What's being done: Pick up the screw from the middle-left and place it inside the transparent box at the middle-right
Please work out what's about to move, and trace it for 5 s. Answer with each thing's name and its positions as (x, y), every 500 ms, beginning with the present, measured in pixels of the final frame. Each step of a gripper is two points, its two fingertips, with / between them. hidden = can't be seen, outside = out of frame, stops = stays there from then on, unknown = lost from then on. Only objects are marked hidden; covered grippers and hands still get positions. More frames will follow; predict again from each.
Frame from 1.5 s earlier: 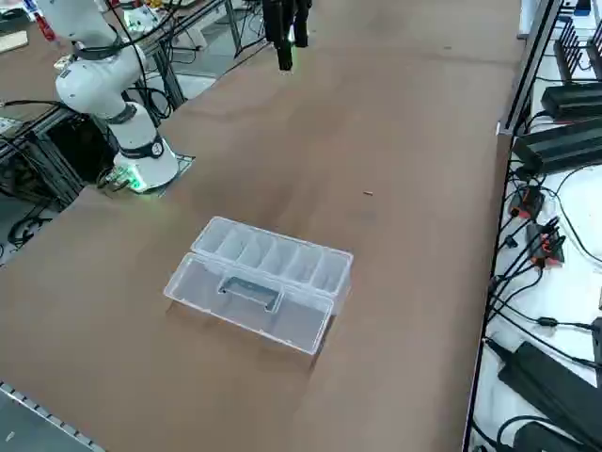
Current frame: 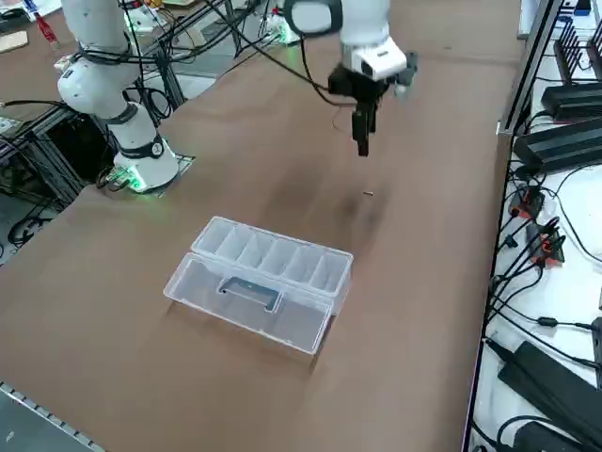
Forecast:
gripper: (363, 154)/(371, 131) (370, 179)/(378, 158) (371, 195)/(378, 174) (371, 202)/(378, 183) (367, 205)/(374, 188) (367, 204)/(372, 191) (370, 199)/(371, 196) (371, 197)/(372, 196) (375, 190)/(375, 188) (348, 207)/(348, 205) (314, 237)/(314, 236)

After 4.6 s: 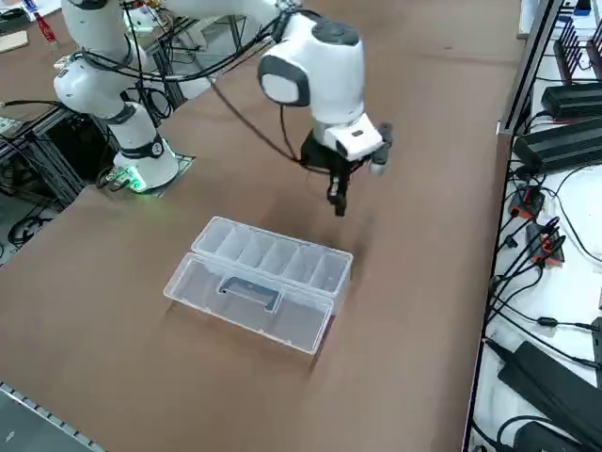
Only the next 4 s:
gripper: (339, 214)/(339, 212) (306, 244)/(306, 242) (286, 257)/(286, 256) (283, 261)/(285, 252) (286, 267)/(290, 234) (312, 203)/(317, 171) (310, 125)/(321, 97) (276, 64)/(293, 40) (280, 50)/(297, 31)

